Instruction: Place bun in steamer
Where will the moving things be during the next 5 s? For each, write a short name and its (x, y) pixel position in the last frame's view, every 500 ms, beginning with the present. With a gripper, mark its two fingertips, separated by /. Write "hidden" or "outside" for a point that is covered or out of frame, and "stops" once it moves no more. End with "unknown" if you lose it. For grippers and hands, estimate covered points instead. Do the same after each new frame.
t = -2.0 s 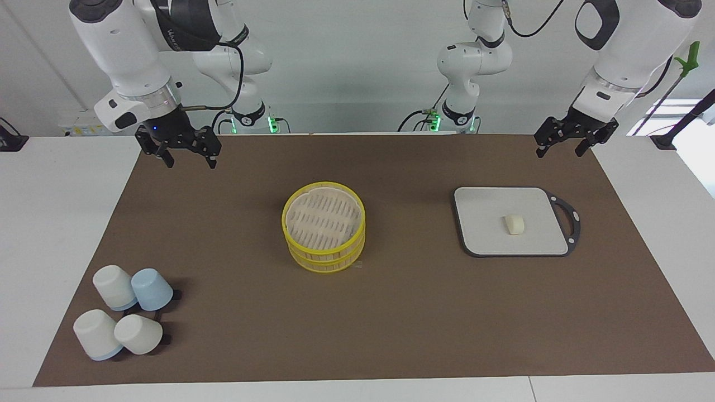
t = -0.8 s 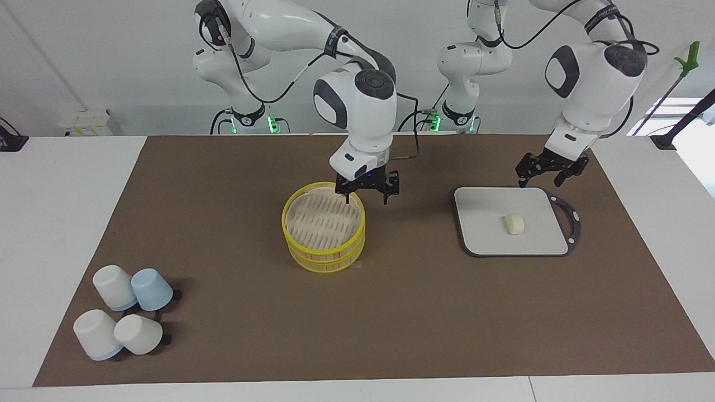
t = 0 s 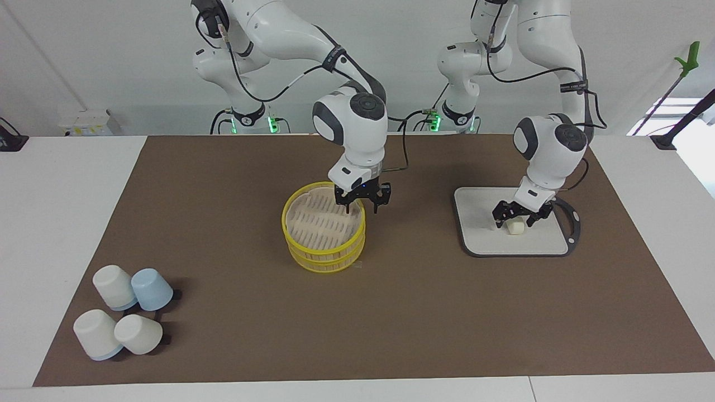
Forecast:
yellow-rimmed steamer lid: (324, 221) (322, 216) (261, 201) (193, 195) (139, 194) (131, 193) (133, 192) (136, 192) (139, 192) (139, 191) (167, 194)
small white bun: (514, 224) (515, 226) (513, 224) (471, 218) (387, 209) (341, 225) (327, 233) (321, 232) (323, 233) (327, 238) (330, 237)
robot's left gripper: (499, 227)/(527, 226) (501, 229)/(523, 228) (512, 228)/(515, 228) (471, 219)/(474, 218) (380, 207)/(382, 207) (330, 230)/(333, 229) (321, 237)/(337, 233) (316, 235)/(346, 229) (316, 235)/(346, 229) (322, 232)/(352, 224) (436, 206)/(470, 195)
robot's right gripper: (348, 212)/(373, 212) (359, 212)/(363, 212) (315, 199)/(318, 199) (208, 173)/(212, 172) (168, 169)/(172, 168) (179, 169)/(183, 168) (179, 169)/(183, 168) (185, 169)/(188, 168) (186, 169)/(189, 168) (186, 169)/(189, 168) (208, 168)/(212, 167)

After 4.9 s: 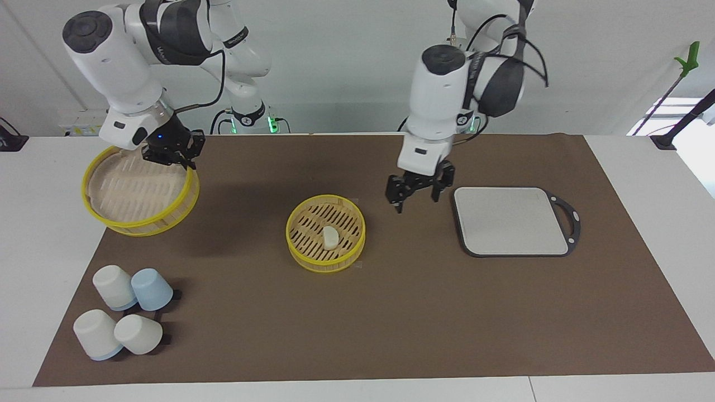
yellow-rimmed steamer lid: (141, 190) (249, 207) (318, 222) (326, 221) stops
robot's left gripper: (399, 211)/(433, 201) (523, 192)/(559, 185) (550, 174)/(588, 170) (542, 162)/(579, 158) (537, 155)/(573, 153) stops
robot's right gripper: (189, 169)/(192, 168) (313, 178)/(316, 177) (356, 214)/(360, 214) (366, 214)/(369, 213) (364, 216)/(367, 216) (364, 215)/(367, 215) (363, 214)/(366, 213) (362, 214)/(365, 213) (347, 214)/(370, 212) (244, 198)/(280, 203) (186, 161)/(225, 164)

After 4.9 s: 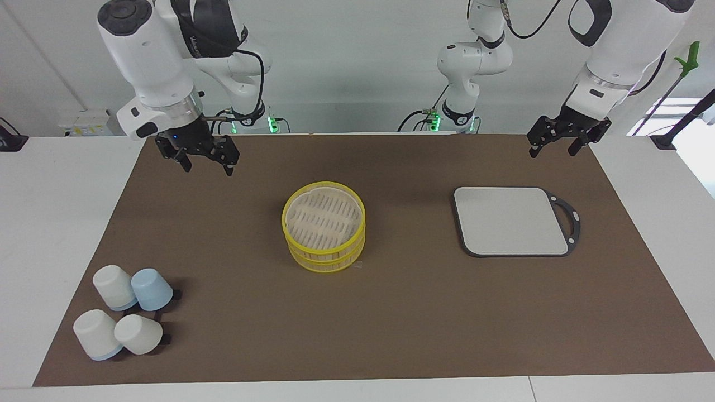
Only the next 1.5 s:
robot's right gripper: (191, 169)/(229, 173) (169, 161)/(207, 164) (168, 165)/(207, 167) (166, 168)/(205, 170)

